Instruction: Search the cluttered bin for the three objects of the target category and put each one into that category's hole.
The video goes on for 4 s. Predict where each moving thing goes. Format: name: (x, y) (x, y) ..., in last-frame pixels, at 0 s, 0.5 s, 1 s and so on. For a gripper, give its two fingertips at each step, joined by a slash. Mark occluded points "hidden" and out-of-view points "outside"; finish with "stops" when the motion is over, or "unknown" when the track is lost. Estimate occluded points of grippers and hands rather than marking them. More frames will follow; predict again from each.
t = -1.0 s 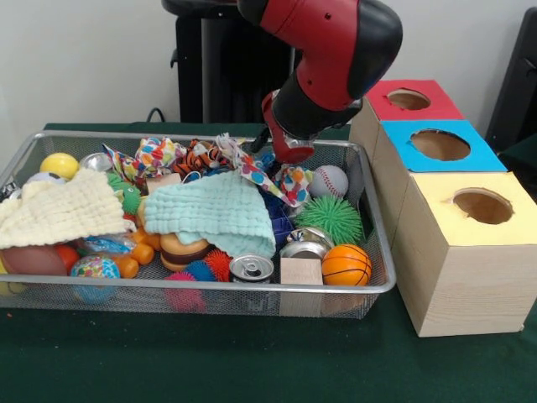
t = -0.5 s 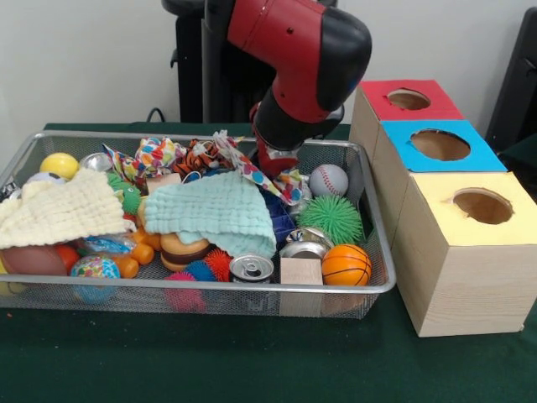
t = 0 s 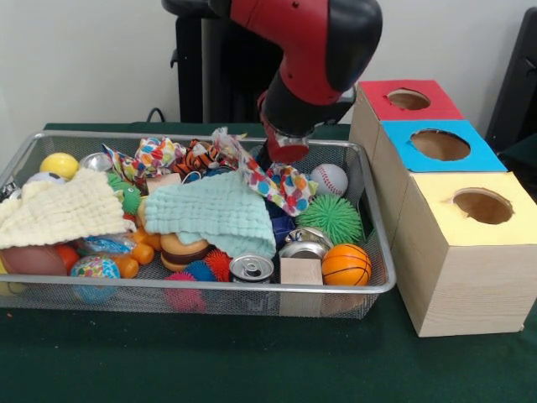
colourful polka-dot cloth: (269, 177) (269, 177) (269, 177) (269, 177) (269, 177) (269, 177) (268, 178) (266, 182) (263, 187)
gripper: (252, 168)/(252, 168) (267, 123)/(267, 123) (259, 101)/(258, 98) (257, 140)/(245, 119) (260, 171)/(245, 153) (263, 184)/(251, 166) (264, 173)/(256, 151) (250, 184)/(243, 162) (238, 194)/(237, 191)

